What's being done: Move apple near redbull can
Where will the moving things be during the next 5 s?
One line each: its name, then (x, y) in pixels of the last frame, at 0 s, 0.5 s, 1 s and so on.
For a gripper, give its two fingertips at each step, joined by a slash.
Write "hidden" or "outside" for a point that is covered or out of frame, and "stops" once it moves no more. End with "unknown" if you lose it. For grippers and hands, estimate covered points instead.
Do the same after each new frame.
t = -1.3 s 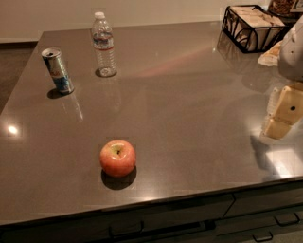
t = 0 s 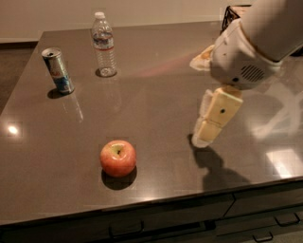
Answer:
red apple: (118, 159) (118, 159) (118, 159) (118, 159) (118, 159) (117, 157) (117, 151) (110, 129) (98, 106) (87, 97) (79, 94)
robot gripper with beige fingers: (198, 144)/(191, 65) (169, 168)/(157, 84) (140, 191)/(122, 103) (129, 201)/(110, 116) (125, 203)/(106, 123) (120, 184)/(110, 136) (118, 171)/(111, 135) (109, 147)/(107, 114) (93, 122)/(98, 94) (78, 110)/(90, 87) (66, 105)/(84, 86)

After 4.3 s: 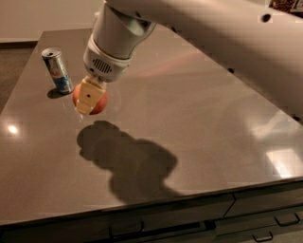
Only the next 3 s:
red apple: (90, 98) (82, 95) (71, 93) (68, 95) stops
robot gripper with beige fingers: (82, 112)/(92, 88) (70, 107)/(86, 87) (57, 104)/(78, 86) (53, 105)/(75, 88) (53, 106)/(74, 89) (54, 107)/(74, 89) (56, 108)/(74, 89)

